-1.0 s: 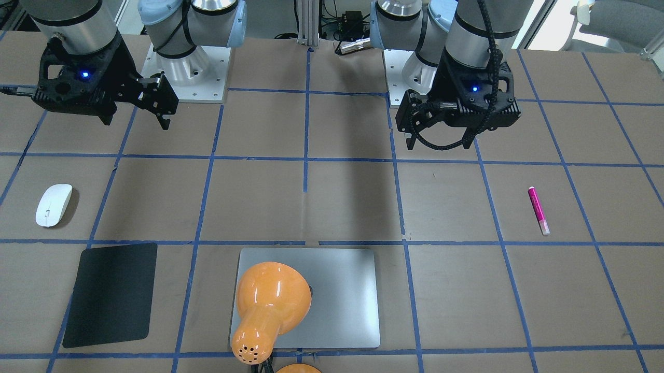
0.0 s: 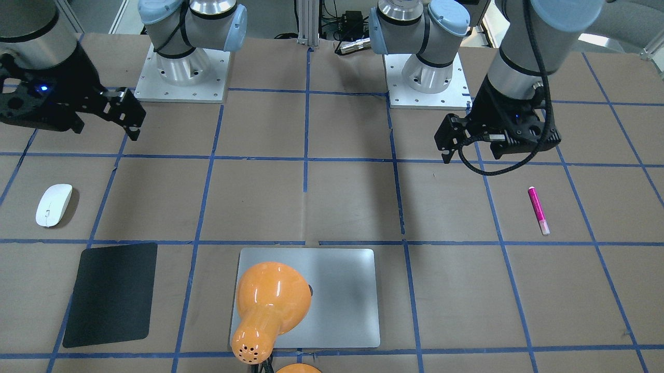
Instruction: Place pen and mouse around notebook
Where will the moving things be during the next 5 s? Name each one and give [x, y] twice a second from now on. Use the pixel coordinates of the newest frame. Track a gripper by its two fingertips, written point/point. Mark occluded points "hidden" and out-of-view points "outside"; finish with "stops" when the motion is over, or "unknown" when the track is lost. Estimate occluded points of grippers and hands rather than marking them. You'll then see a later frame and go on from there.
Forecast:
pink pen: [538, 210] [538, 210] [538, 210] [538, 210] [538, 210] [491, 211] [435, 211] [380, 211] [335, 205] [297, 199] [302, 196]
white computer mouse: [54, 205] [54, 205] [54, 205] [54, 205] [54, 205] [54, 205] [54, 205] [54, 205] [48, 207] [44, 213] [54, 245]
robot's left gripper: [492, 156]/[446, 160] [539, 188]/[501, 190] [558, 203]/[525, 202] [552, 209]/[523, 209] [543, 213]/[530, 213] [530, 212]/[525, 213] [466, 217]/[462, 221] [381, 211]/[378, 216] [323, 204]/[321, 210] [300, 198]/[298, 203] [306, 195]/[304, 201]
robot's right gripper: [135, 137]/[83, 130] [63, 156]/[13, 148] [12, 190]/outside [35, 211]/outside [56, 215]/[17, 214] [65, 214]/[27, 213] [72, 211]/[35, 210] [72, 210]/[40, 210] [66, 210]/[42, 210] [56, 218]/[31, 217] [70, 254]/[42, 254]

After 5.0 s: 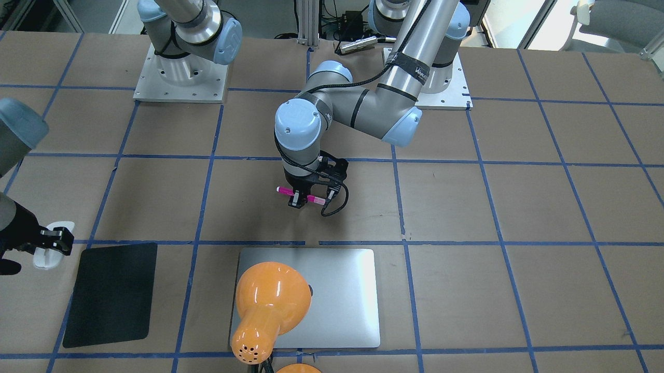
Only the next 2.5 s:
white computer mouse: [53, 245] [80, 267] [107, 290] [113, 296] stops
robot's left gripper: [306, 195]/[304, 201] [308, 197]/[306, 203] [317, 187]/[302, 211] [352, 167]/[315, 183] [422, 147]/[376, 146] [448, 142]/[399, 136]
robot's right gripper: [69, 252]/[41, 252] [109, 298]/[81, 298] [128, 302]/[101, 303] [128, 295]/[88, 296] [114, 258]/[66, 256] [137, 180]/[87, 172]

